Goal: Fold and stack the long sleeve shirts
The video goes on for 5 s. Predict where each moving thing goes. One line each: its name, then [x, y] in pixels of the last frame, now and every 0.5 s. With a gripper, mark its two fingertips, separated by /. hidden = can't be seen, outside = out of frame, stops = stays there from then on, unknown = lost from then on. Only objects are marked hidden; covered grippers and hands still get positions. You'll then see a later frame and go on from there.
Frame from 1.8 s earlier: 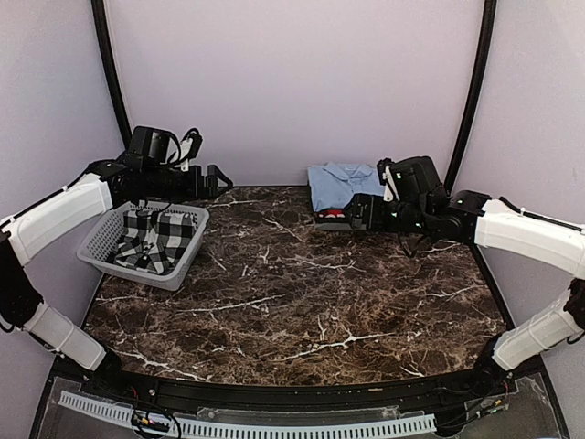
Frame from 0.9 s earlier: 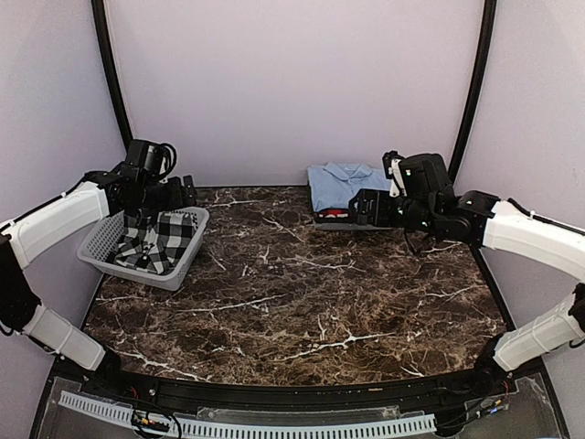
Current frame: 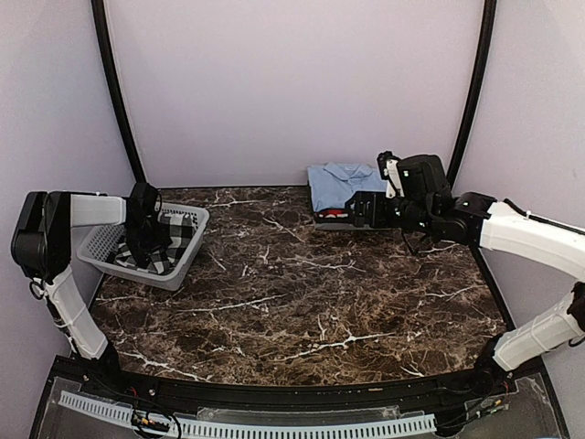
black and white checked shirt: [154, 241] [154, 229] [154, 217] [167, 177] [219, 154] [314, 207] [350, 273] [356, 302] [358, 303] [367, 298] [372, 295]
robot's left gripper: [145, 256]/[165, 245] [155, 248]/[155, 248] [146, 193]/[146, 193] [169, 91]/[170, 91] [242, 22]/[242, 22] [303, 30]/[303, 30] [305, 202]/[305, 202] [302, 220]/[302, 220] [316, 185]/[316, 185] [307, 188]/[308, 187] [268, 212]/[285, 208]
robot's right gripper: [347, 204]/[382, 205] [345, 206]/[380, 206] [343, 204]/[378, 205] [342, 191]/[376, 192] [340, 171]/[372, 172] [349, 158]/[380, 159] [349, 215]/[383, 214] [318, 262]/[350, 255] [289, 257]/[322, 253] [338, 226]/[338, 226] [370, 190]/[370, 190]

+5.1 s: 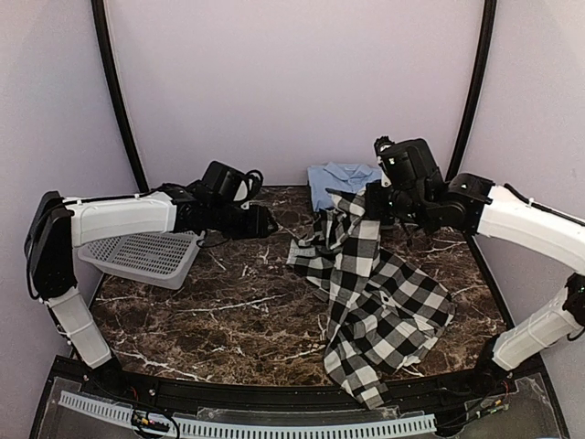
black and white checked shirt: [373, 294] [374, 291] [376, 288] [370, 269] [357, 213] [351, 154] [328, 245] [309, 326] stops
robot's left gripper: [261, 228]/[278, 227] [278, 246]/[290, 248] [291, 242]/[303, 244] [295, 246]/[295, 246] [264, 132]/[264, 132] [196, 19]/[196, 19] [217, 132]/[217, 132] [227, 251]/[227, 251] [210, 233]/[232, 233] [239, 267]/[250, 268] [248, 272]/[259, 273]
robot's right gripper: [373, 191]/[373, 191] [383, 182]/[383, 182] [387, 178]/[387, 178] [393, 175]/[393, 175] [430, 133]/[430, 133] [512, 53]/[512, 53] [393, 157]/[393, 157] [377, 246]/[382, 246] [357, 243]/[375, 241] [346, 269]/[362, 268] [346, 256]/[362, 256]

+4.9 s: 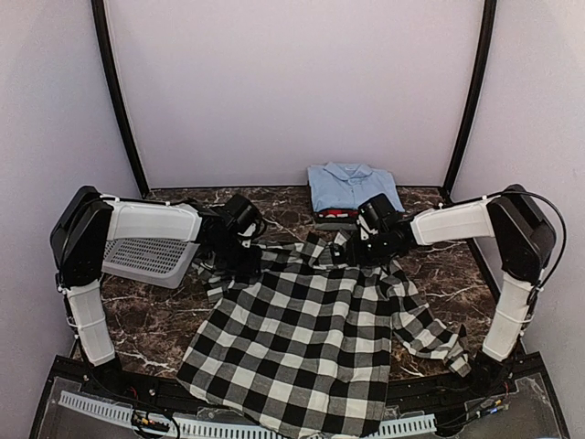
robot's left gripper: [248, 272]/[259, 273] [250, 273]/[260, 274] [269, 255]/[280, 256] [266, 272]/[278, 273] [225, 286]/[239, 286] [187, 331]/[207, 332] [182, 360]/[201, 361] [203, 372]/[203, 372] [188, 381]/[188, 381] [191, 395]/[191, 395] [182, 349]/[203, 354]
robot's right gripper: [345, 258]/[361, 259] [339, 233]/[355, 234] [320, 245]/[339, 241] [312, 267]/[326, 258] [318, 243]/[318, 243] [314, 220]/[319, 218] [306, 212]/[326, 204] [326, 263]/[345, 257] [345, 315]/[364, 308] [373, 327]/[396, 322] [347, 267]/[362, 266]

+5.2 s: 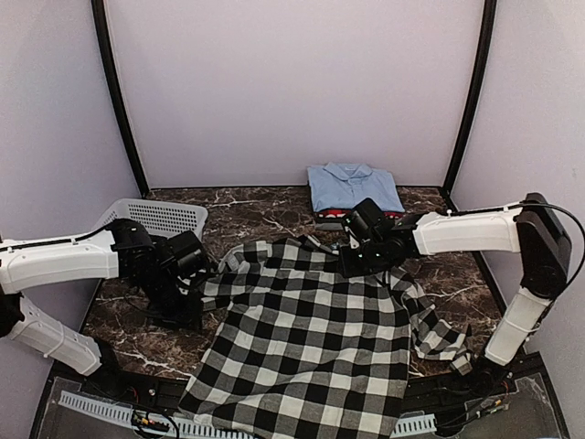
black and white checked shirt: [316, 337] [316, 336] [316, 335] [316, 334] [316, 333] [315, 332] [313, 330] [311, 328] [308, 326] [312, 331] [312, 330]
robot's left gripper: [180, 330]/[200, 333] [192, 309]/[211, 310] [188, 300]/[206, 300] [194, 304]/[208, 304] [204, 302]/[211, 301] [197, 278]/[197, 278] [178, 223]/[178, 223] [157, 199]/[157, 199] [173, 176]/[173, 176] [250, 252]/[250, 252] [289, 295]/[289, 295]
robot's right gripper: [339, 268]/[350, 266] [333, 239]/[345, 239] [324, 227]/[338, 226] [328, 246]/[342, 244] [328, 241]/[342, 239] [314, 232]/[329, 230] [285, 235]/[299, 236] [268, 247]/[279, 249] [262, 242]/[273, 244] [275, 228]/[288, 232] [316, 230]/[334, 232]

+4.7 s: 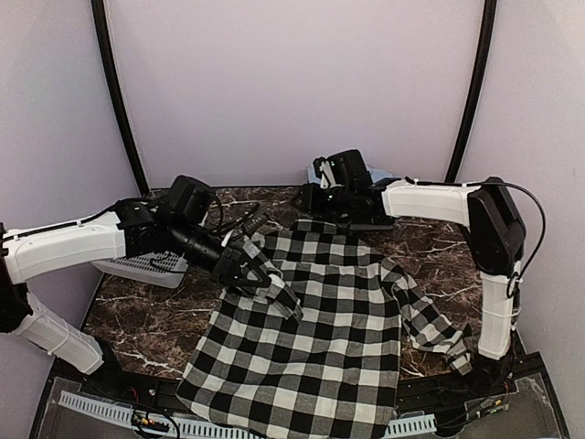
black and white checked shirt: [312, 330] [312, 330] [312, 330] [312, 330] [312, 329] [313, 326] [316, 322] [318, 318] [320, 313] [325, 307] [339, 307]
robot's left gripper: [269, 282]/[269, 282] [295, 292]/[295, 292] [303, 282]/[303, 282] [304, 277]/[305, 278] [258, 242]/[270, 242] [233, 271]/[244, 271] [198, 302]/[210, 301] [184, 351]/[197, 350] [197, 363]/[197, 363] [209, 353]/[209, 353] [247, 367]/[247, 367]
robot's right gripper: [290, 203]/[305, 207] [320, 259]/[341, 255] [304, 292]/[331, 273] [314, 284]/[316, 283] [339, 259]/[339, 259] [334, 246]/[334, 246] [335, 241]/[335, 241] [325, 216]/[325, 216] [312, 183]/[312, 183] [321, 154]/[322, 154] [368, 162]/[368, 162]

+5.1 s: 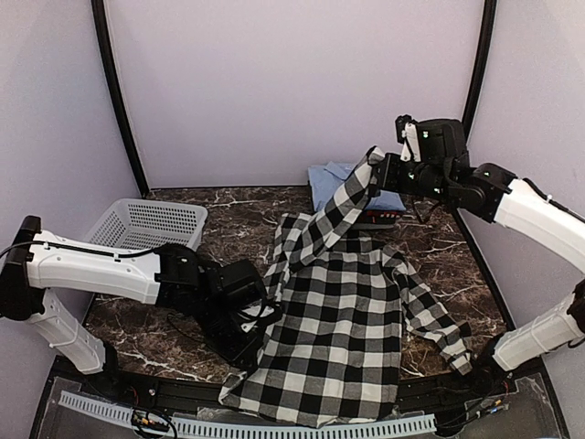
black and white checked shirt: [341, 307] [343, 314] [344, 320] [343, 323] [342, 326] stops
robot's left gripper: [255, 371]/[255, 371] [271, 385]/[271, 385] [279, 394]/[279, 394] [273, 383]/[288, 394] [246, 385]/[252, 388] [244, 380]/[254, 385] [231, 339]/[246, 341] [249, 361]/[262, 364] [247, 364]/[261, 367] [261, 367]/[267, 368] [269, 358]/[269, 358]
robot's right gripper: [375, 168]/[375, 168] [388, 189]/[388, 189] [386, 200]/[386, 200] [361, 220]/[361, 220] [337, 251]/[337, 251] [301, 305]/[307, 302] [281, 323]/[297, 313] [312, 296]/[329, 291] [318, 283]/[334, 281] stops

